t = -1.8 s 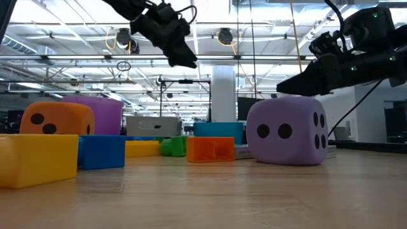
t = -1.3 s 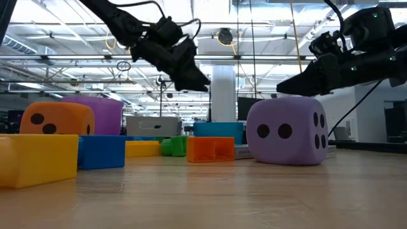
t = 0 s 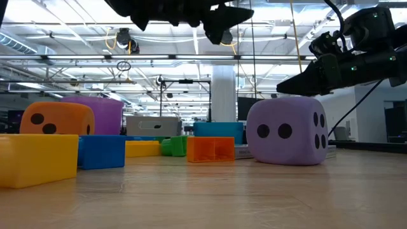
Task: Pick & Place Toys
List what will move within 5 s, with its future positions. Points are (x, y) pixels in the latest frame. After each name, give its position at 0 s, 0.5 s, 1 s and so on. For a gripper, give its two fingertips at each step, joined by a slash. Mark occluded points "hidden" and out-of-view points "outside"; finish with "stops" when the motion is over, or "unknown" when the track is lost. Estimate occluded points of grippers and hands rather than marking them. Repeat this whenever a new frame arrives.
green toy block: hidden hidden hidden hidden hidden hidden hidden hidden (254, 140) (241, 90) (228, 46)
robot's left gripper: (252, 12)/outside (247, 30)/(245, 17) (235, 27)/(239, 19) (230, 34)/(234, 26) (220, 41)/(220, 32) (190, 49)/(187, 41) (187, 47)/(183, 36) (188, 44)/(183, 33) (187, 46)/(182, 34) (188, 48)/(184, 37) (192, 38)/(190, 31)
robot's right gripper: (277, 88)/(277, 90) (276, 87)/(277, 90) (275, 82)/(276, 86) (273, 59)/(276, 64) (250, 54)/(254, 58) (242, 84)/(243, 84) (261, 123)/(248, 118) (271, 141)/(254, 135) (268, 148)/(252, 142) (257, 123)/(248, 117) (229, 46)/(228, 47)

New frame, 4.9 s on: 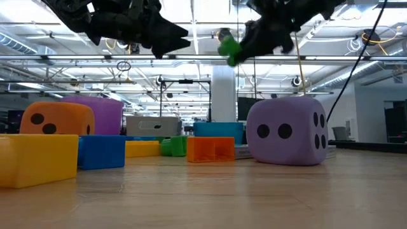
green toy block: (230, 51) (218, 25) (211, 14) (212, 14) (195, 22) (168, 35) (161, 70) (154, 105) (149, 128) stops
robot's left gripper: (191, 42)/(188, 33) (197, 19)/(198, 12) (214, 8)/outside (222, 7)/outside (219, 2)/outside (183, 36)/(186, 34) (173, 99)/(175, 99) (160, 130)/(160, 130) (162, 127)/(162, 126) (170, 70)/(170, 68) (194, 44)/(194, 39)
robot's right gripper: (234, 58)/(232, 56) (218, 21)/(217, 26) (208, 14)/(207, 20) (208, 12)/(207, 20) (212, 7)/(211, 16) (235, 13)/(233, 21) (243, 45)/(241, 53) (251, 65)/(248, 71) (251, 65)/(248, 72) (252, 70)/(249, 76) (261, 76)/(261, 81)

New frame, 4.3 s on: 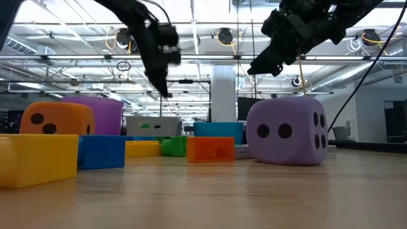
robot's left gripper: (168, 97)/(168, 97) (181, 51)/(181, 47) (204, 30)/(206, 25) (216, 34)/(219, 28) (212, 45)/(215, 38) (194, 63)/(194, 56) (195, 51)/(190, 39) (195, 37)/(189, 23) (195, 36)/(189, 22) (196, 36)/(190, 22) (197, 24)/(192, 9)
robot's right gripper: (251, 65)/(249, 72) (256, 66)/(254, 73) (262, 95)/(262, 97) (262, 109)/(262, 109) (252, 94)/(253, 96) (236, 86)/(235, 88) (240, 51)/(233, 56) (260, 65)/(248, 66) (267, 63)/(254, 66) (270, 43)/(252, 51) (281, 55)/(253, 64)

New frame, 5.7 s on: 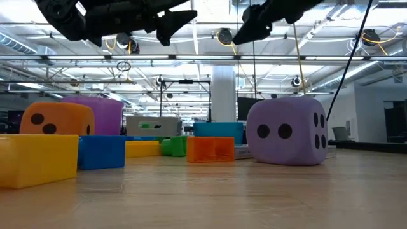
purple foam die: (287, 131) (287, 131) (287, 131) (287, 131) (287, 131) (287, 131) (287, 131) (284, 127) (282, 127) (276, 127) (275, 126)
robot's left gripper: (196, 10)/outside outside outside outside outside outside (192, 2)/outside stops
robot's right gripper: (257, 21)/(235, 41) (259, 23)/(234, 39) (281, 52)/(242, 61) (298, 86)/(255, 91) (316, 92)/(265, 88) (321, 87)/(271, 71) (320, 111)/(268, 89) (316, 136)/(267, 108) (311, 137)/(265, 109) (300, 134)/(264, 112) (298, 133)/(266, 113)

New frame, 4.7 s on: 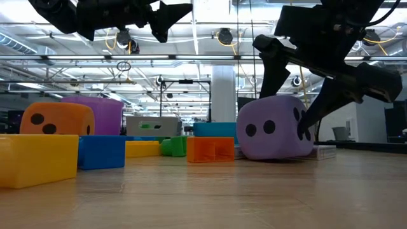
purple foam die: (275, 128) (274, 125) (269, 116) (247, 93) (226, 92) (225, 101) (224, 111) (223, 124) (222, 133) stops
robot's right gripper: (298, 133)/(266, 113) (298, 133)/(265, 113) (290, 115)/(261, 95) (255, 90)/(241, 74) (235, 91)/(230, 79) (231, 94)/(227, 83) (227, 109)/(224, 99) (227, 113)/(225, 104) (226, 111)/(224, 102) (228, 117)/(225, 112) (228, 116)/(226, 115)

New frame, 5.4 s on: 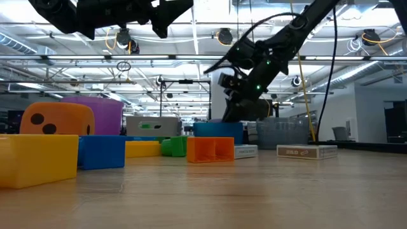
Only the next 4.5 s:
robot's left gripper: (192, 0)/outside (192, 2)/outside (192, 2)/outside (192, 2)/outside (192, 2)/outside (193, 6)/outside (190, 24)/(194, 13) (198, 34)/(203, 25) (218, 46)/(221, 38) (219, 59)/(219, 50)
robot's right gripper: (223, 127)/(223, 126) (220, 127)/(220, 126) (220, 128)/(220, 126) (220, 130)/(220, 124) (212, 106)/(212, 100) (223, 60)/(222, 62) (274, 77)/(269, 77) (280, 91)/(277, 89) (280, 93)/(277, 92) (279, 79)/(274, 69)

